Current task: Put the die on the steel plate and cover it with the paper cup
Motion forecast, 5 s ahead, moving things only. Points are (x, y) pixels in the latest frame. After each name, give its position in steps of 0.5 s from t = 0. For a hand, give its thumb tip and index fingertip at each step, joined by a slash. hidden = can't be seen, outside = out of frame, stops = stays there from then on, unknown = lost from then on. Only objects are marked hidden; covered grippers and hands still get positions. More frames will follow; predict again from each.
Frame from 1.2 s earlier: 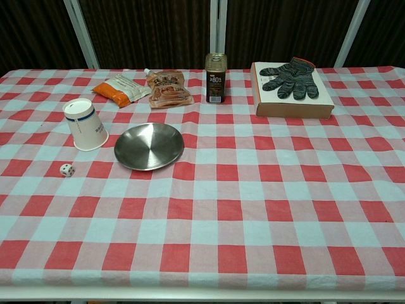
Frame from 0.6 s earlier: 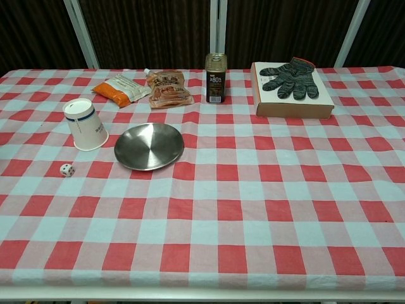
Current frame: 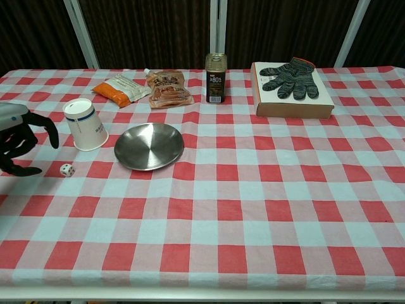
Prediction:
small white die: (67, 170) (67, 170) (75, 168) (104, 157) (130, 152) (138, 151) (139, 151) (139, 151) (139, 151) (139, 151) hidden
white paper cup with blue stripe: (85, 125) (85, 125) (85, 125) (85, 125) (85, 125) (85, 125) (85, 125) (85, 125) (88, 123) (106, 126) (132, 135)
left robot hand: (41, 170)/(56, 147) (59, 177)/(68, 162) (70, 173)/(76, 161) (99, 162)/(104, 151) (123, 153)/(131, 135) (77, 123)/(83, 95) (70, 124)/(75, 92) (78, 130)/(81, 98) (86, 125)/(85, 98) (105, 127)/(104, 100) (132, 136)/(134, 108)

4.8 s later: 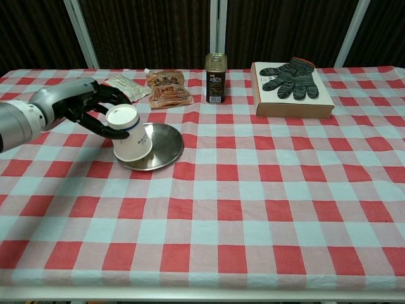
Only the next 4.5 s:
white paper cup with blue stripe: (129, 133) (137, 137) (150, 144) (149, 141) (144, 133) (152, 144) (147, 143) (139, 130) (138, 128) (130, 111)
left robot hand: (128, 135)/(131, 106) (138, 137)/(139, 110) (151, 146)/(155, 117) (149, 143)/(152, 114) (146, 134)/(146, 107) (153, 147)/(157, 118) (149, 145)/(152, 116) (140, 131)/(140, 104) (139, 130)/(139, 103) (131, 112)/(130, 83)

